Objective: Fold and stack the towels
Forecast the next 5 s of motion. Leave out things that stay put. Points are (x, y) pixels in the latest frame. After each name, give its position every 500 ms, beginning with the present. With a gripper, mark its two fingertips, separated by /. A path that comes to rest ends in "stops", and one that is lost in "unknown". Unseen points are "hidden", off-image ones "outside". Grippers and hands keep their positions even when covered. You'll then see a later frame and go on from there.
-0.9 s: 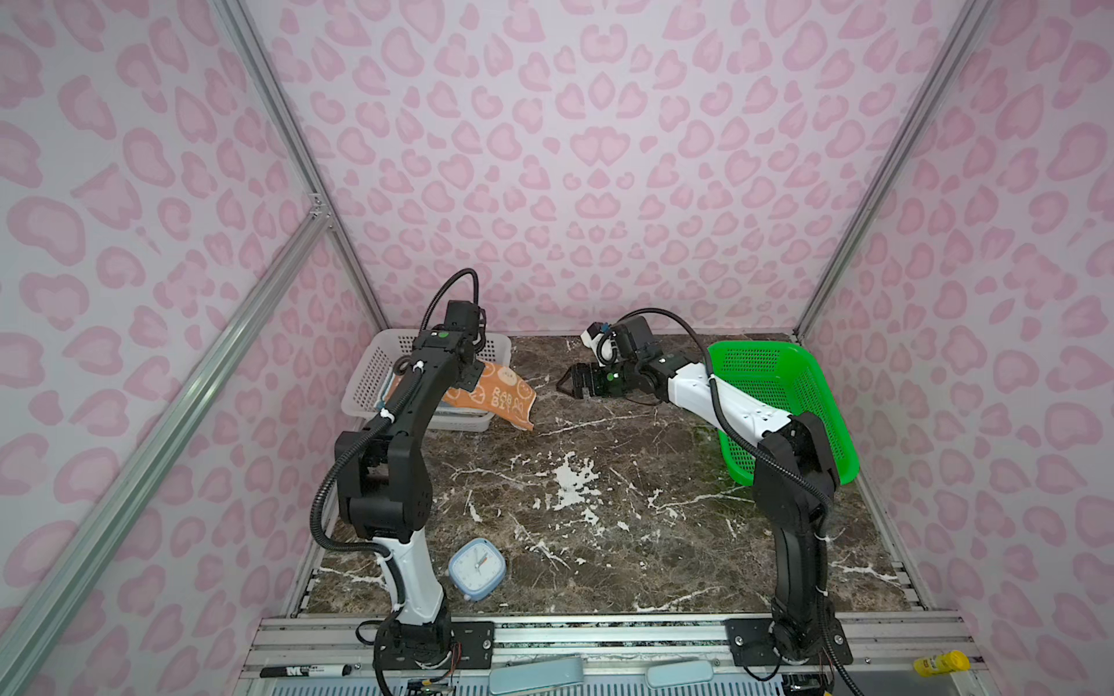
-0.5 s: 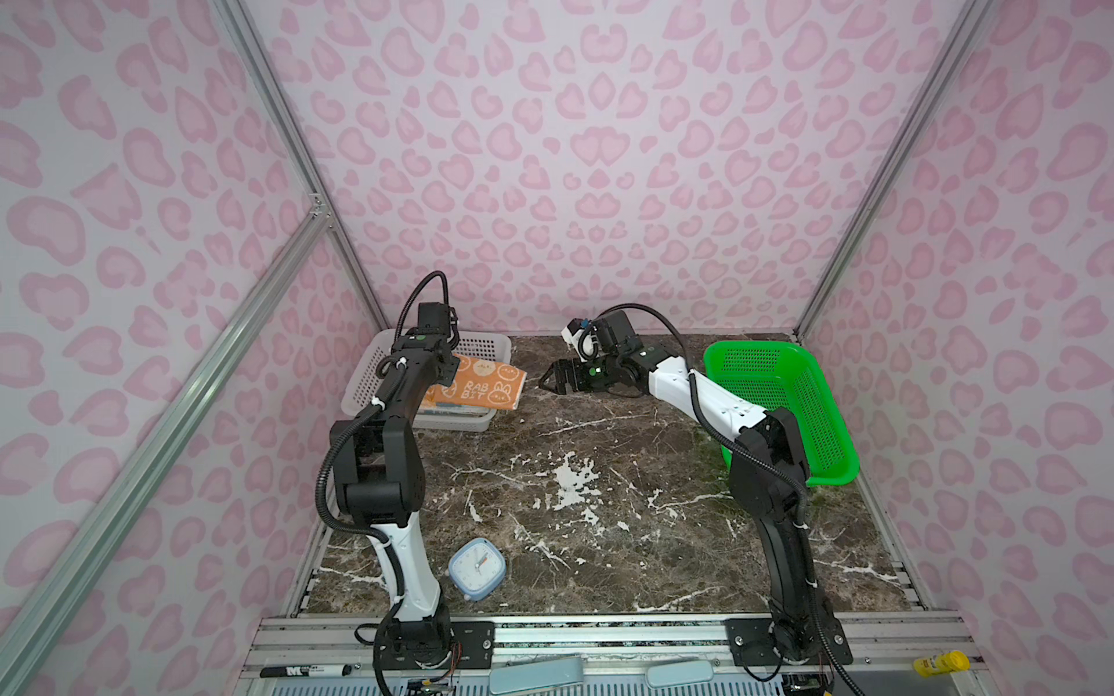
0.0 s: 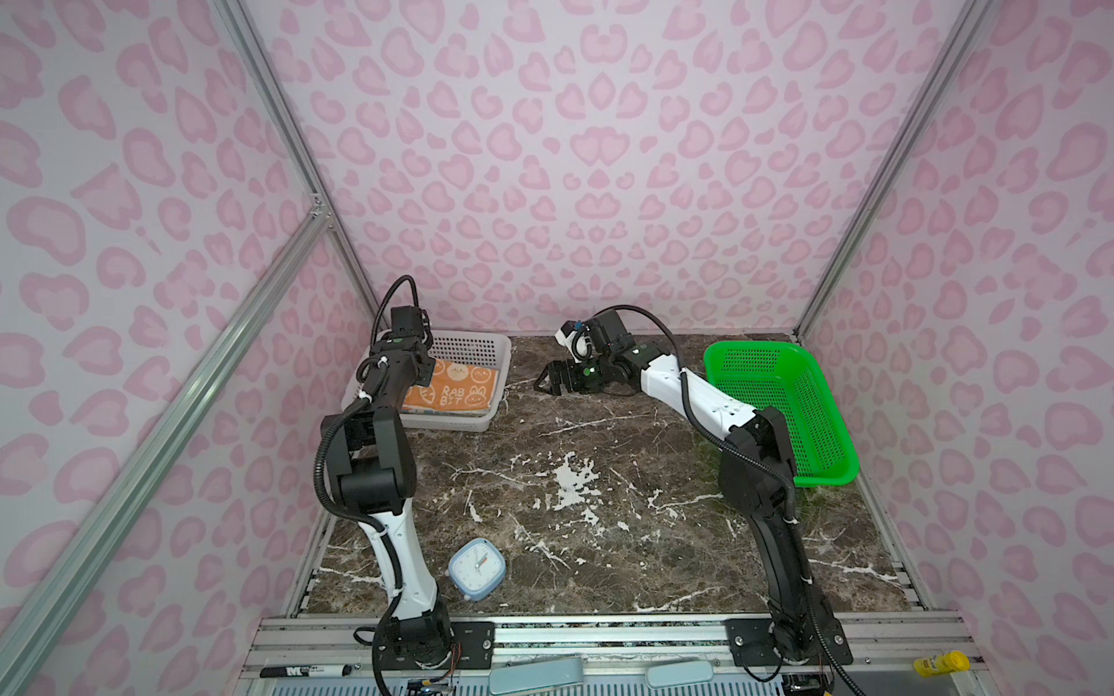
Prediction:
green plastic basket: (780, 411) (780, 411) (780, 411) (780, 411) (780, 411) (780, 411) (780, 411) (769, 409) (697, 399) (636, 394) (632, 393)
robot's left gripper: (405, 369)/(406, 370) (401, 366)/(402, 366) (394, 369)/(405, 371) (382, 350)/(423, 352) (433, 376)/(470, 374) (437, 350)/(477, 349) (552, 330)/(594, 346) (587, 387)/(628, 404) (544, 405)/(589, 417) (492, 423)/(537, 424) (433, 413)/(478, 401)
robot's right gripper: (533, 387)/(563, 386) (530, 392)/(560, 391) (529, 393)/(559, 392) (529, 392)/(558, 391) (543, 397)/(573, 397) (583, 366)/(616, 367) (697, 399)/(740, 404) (711, 424)/(717, 425) (621, 403)/(625, 404) (569, 398)/(585, 403) (619, 358)/(659, 368)

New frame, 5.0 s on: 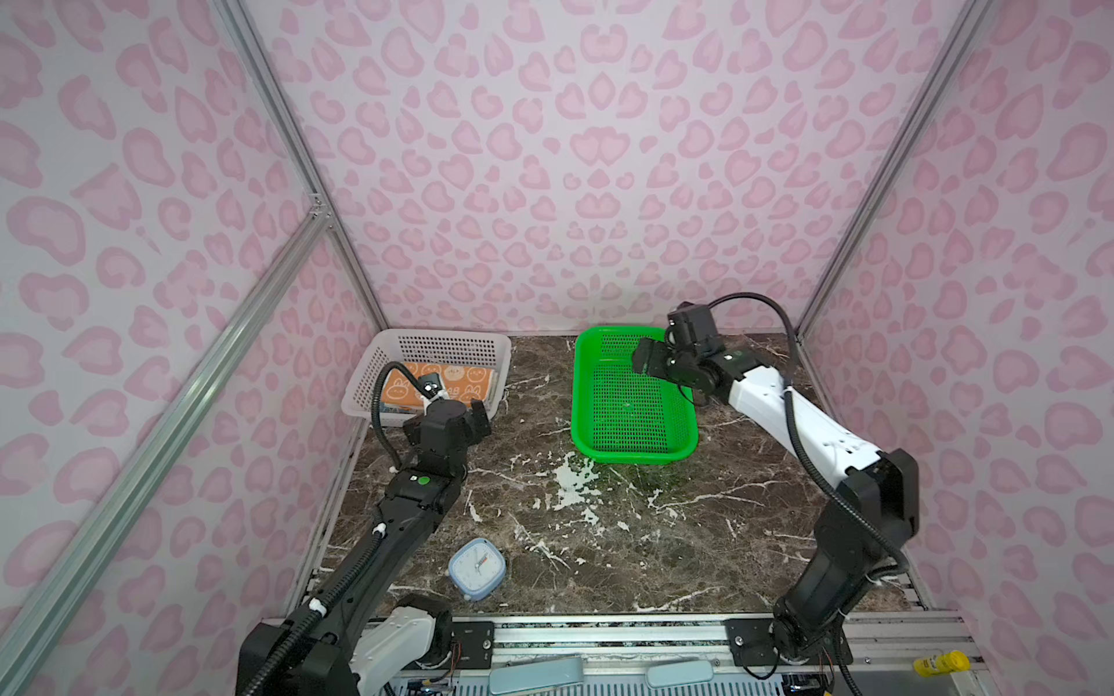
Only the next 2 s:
robot's left gripper: (427, 414)/(472, 401) (410, 438)/(451, 424) (419, 428)/(460, 419) stops
robot's right gripper: (631, 357)/(672, 367) (745, 413)/(790, 429) stops

